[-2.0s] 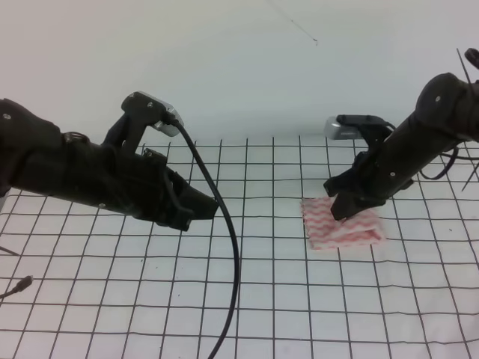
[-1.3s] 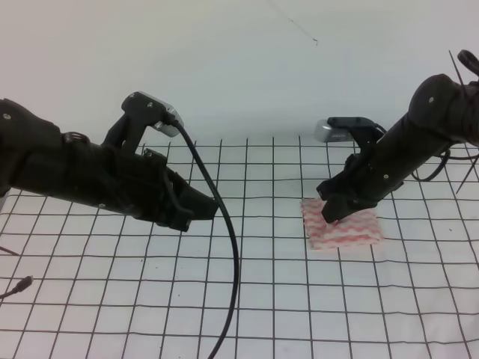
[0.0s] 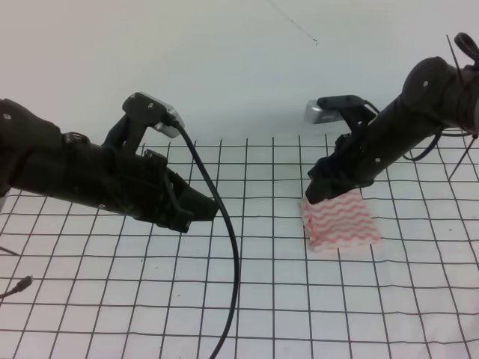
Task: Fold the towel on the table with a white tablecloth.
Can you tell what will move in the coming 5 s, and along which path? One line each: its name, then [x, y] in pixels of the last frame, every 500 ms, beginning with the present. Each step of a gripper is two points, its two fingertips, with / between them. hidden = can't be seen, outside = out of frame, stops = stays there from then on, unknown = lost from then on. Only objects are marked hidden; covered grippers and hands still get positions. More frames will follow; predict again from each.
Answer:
pink and white wavy towel: [339, 221] [337, 222] [337, 222] [337, 222] [337, 222] [337, 222] [337, 222] [342, 223] [346, 225] [349, 228] [350, 228]
left gripper: [214, 217]/[218, 205] [214, 217]/[218, 205] [214, 217]/[218, 205] [214, 217]/[218, 205] [214, 217]/[218, 205] [214, 217]/[218, 205] [214, 217]/[218, 206] [214, 218]/[218, 206] [204, 203]/[208, 191] [190, 185]/[195, 172] [121, 205]/[124, 189]
right gripper: [310, 202]/[310, 177] [302, 227]/[296, 203] [323, 223]/[317, 199] [338, 216]/[329, 195] [354, 208]/[341, 191] [368, 212]/[354, 192] [361, 222]/[351, 199] [368, 224]/[356, 199] [375, 203]/[364, 178] [381, 177]/[372, 152] outside

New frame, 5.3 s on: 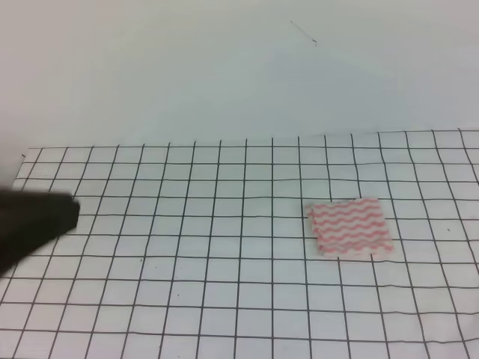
left gripper: [76, 221]/[78, 203] [68, 259]/[64, 241] [54, 276]/[47, 259] [31, 275]/[25, 258] outside outside outside outside outside outside outside

